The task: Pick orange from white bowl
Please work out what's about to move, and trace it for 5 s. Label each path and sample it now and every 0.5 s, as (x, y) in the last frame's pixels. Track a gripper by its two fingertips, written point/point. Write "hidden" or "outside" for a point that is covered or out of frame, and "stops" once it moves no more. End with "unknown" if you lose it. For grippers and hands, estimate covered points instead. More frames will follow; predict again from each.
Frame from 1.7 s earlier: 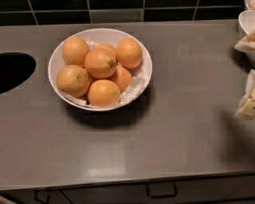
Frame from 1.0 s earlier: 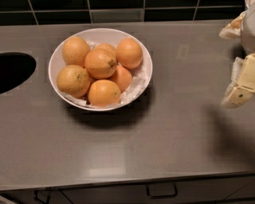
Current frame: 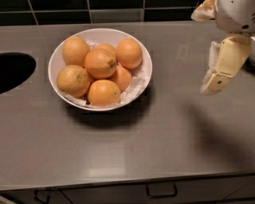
robot gripper: (193, 17)/(205, 92) (172, 12)/(187, 85) (155, 10)/(173, 80) (140, 10)/(161, 77) (128, 10)/(151, 75) (117, 12)/(141, 74) (105, 17)/(130, 74) (94, 21)/(121, 73) (89, 24)/(117, 73) (88, 27)/(116, 74) (86, 32)/(114, 75)

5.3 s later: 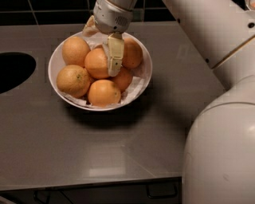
robot gripper: (85, 34)/(112, 75) (82, 36)/(109, 76) (82, 36)/(106, 79) (84, 38)/(107, 81) (83, 39)/(106, 80) (93, 41)/(117, 81) (101, 25)/(127, 79) (94, 23)/(122, 75) (80, 26)/(110, 72) (81, 29)/(109, 72) (84, 37)/(104, 72)

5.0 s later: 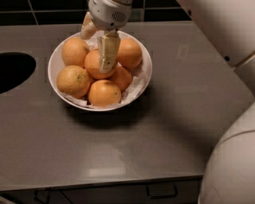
robot gripper: (84, 37)/(104, 72) (84, 38)/(103, 72) (81, 38)/(102, 73) (81, 41)/(103, 75) (81, 42)/(103, 77) (81, 43)/(103, 79) (81, 43)/(104, 80) (83, 45)/(106, 80) (85, 47)/(107, 80) (85, 47)/(107, 79) (84, 47)/(105, 77)

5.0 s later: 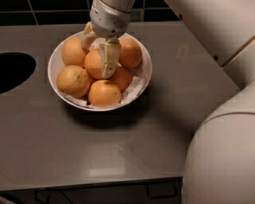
robot gripper: (84, 47)/(105, 77) (84, 48)/(105, 76) (84, 48)/(105, 76) (83, 49)/(105, 77) (83, 49)/(105, 78) (82, 52)/(104, 79) (83, 53)/(106, 85) (82, 58)/(102, 85) (81, 60)/(95, 80) (82, 59)/(95, 79) (83, 57)/(97, 78)

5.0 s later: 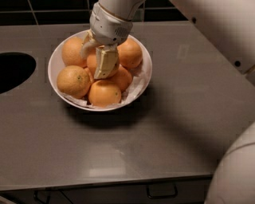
robot gripper: (83, 57)/(97, 78) (84, 55)/(91, 64) (86, 55)/(90, 59) (86, 55)/(90, 59) (86, 55)/(90, 59) (81, 47)/(96, 69) (74, 28)/(108, 78) (74, 25)/(110, 79) (76, 34)/(111, 86) (79, 39)/(113, 90) (80, 40)/(114, 90)

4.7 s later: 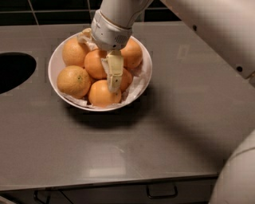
robot gripper: (80, 41)/(113, 91) (81, 40)/(114, 90) (81, 39)/(114, 89) (82, 40)/(114, 89) (83, 41)/(113, 88) (85, 46)/(111, 86) (87, 50)/(110, 86) (87, 51)/(111, 86) (88, 51)/(112, 86) (88, 52)/(110, 86) (88, 53)/(109, 85)

